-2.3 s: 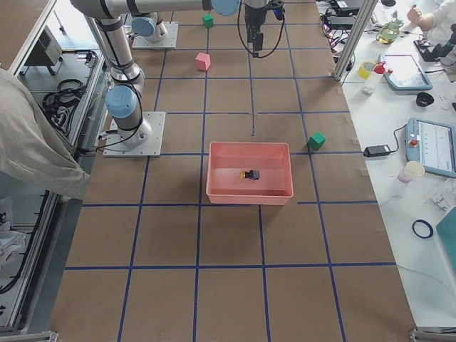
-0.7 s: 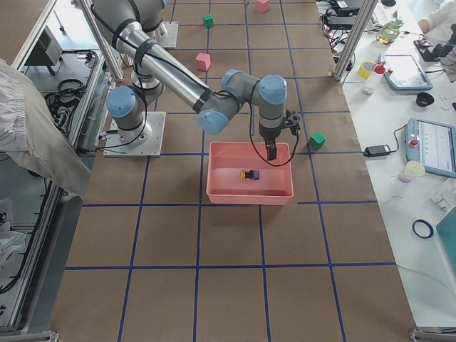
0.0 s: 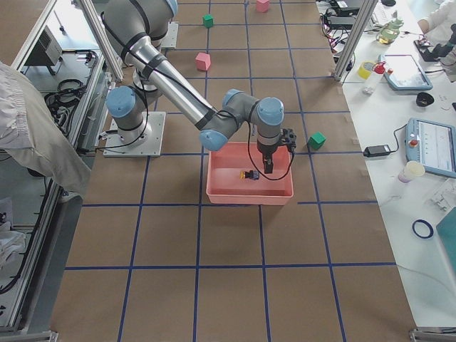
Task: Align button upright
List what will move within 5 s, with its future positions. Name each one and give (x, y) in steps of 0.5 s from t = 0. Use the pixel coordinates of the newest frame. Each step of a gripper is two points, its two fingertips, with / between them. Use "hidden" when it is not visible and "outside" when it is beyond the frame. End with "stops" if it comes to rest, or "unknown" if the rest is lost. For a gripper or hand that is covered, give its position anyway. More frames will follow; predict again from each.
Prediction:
black push button with yellow cap: (249, 175) (249, 175) (249, 175) (249, 175) (249, 175) (249, 175) (250, 174) (251, 173) (252, 171) (257, 165) (271, 143)
robot's right gripper: (263, 155)/(266, 173) (260, 160)/(261, 178) (259, 164)/(261, 182) (259, 165)/(261, 183) (259, 165)/(261, 183) (255, 166)/(257, 184) (253, 166)/(255, 184) (249, 173)/(251, 184) (249, 173)/(250, 181) (254, 164)/(256, 173) (273, 137)/(275, 145)

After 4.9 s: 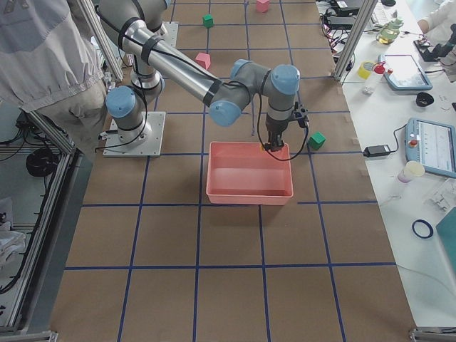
black push button with yellow cap: (271, 147) (268, 120) (265, 94) (262, 67) (258, 68) (253, 70) (249, 71) stops
robot's right gripper: (271, 143)/(273, 151) (277, 97)/(279, 104) (265, 64)/(266, 71) (260, 63)/(262, 70) (255, 65)/(256, 71) (253, 66)/(254, 72) (250, 67)/(252, 73) (248, 69)/(250, 75) (249, 66)/(250, 73) (251, 53)/(255, 67) (257, 51)/(262, 66)

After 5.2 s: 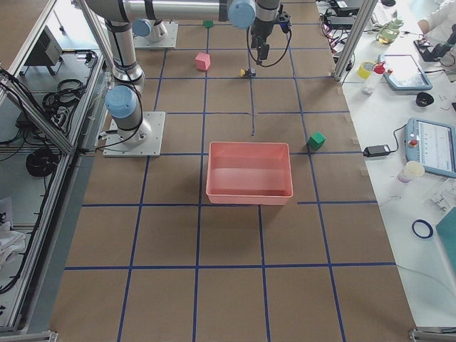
black push button with yellow cap: (248, 73) (248, 73) (248, 73) (248, 73) (248, 73) (248, 73) (248, 73) (248, 73) (249, 69) (250, 66) (251, 62)
robot's left gripper: outside (248, 5)/(251, 13) (247, 25)/(250, 34) (244, 42)/(246, 51) (243, 56)/(244, 66) (244, 64)/(246, 74) (245, 67)/(247, 75) (245, 69)/(247, 75) (247, 68)/(248, 73) (248, 67)/(249, 70) (249, 59)/(250, 62)
robot's right gripper: (254, 49)/(259, 64) (246, 41)/(252, 55) (244, 38)/(249, 51) (246, 40)/(251, 54) stops

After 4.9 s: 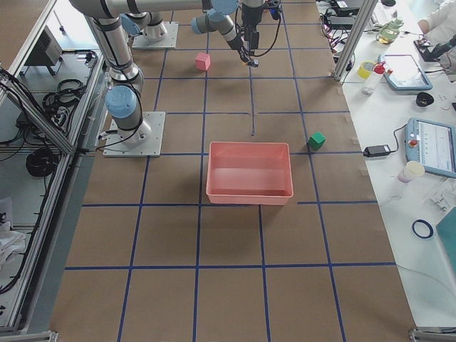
robot's left gripper: (249, 60)/(250, 64) (248, 51)/(250, 54) (244, 53)/(248, 55) (249, 60)/(254, 62) (249, 67)/(253, 69) (246, 69)/(250, 71) (245, 60)/(257, 66) (246, 35)/(260, 40) (236, 7)/(244, 14) outside outside

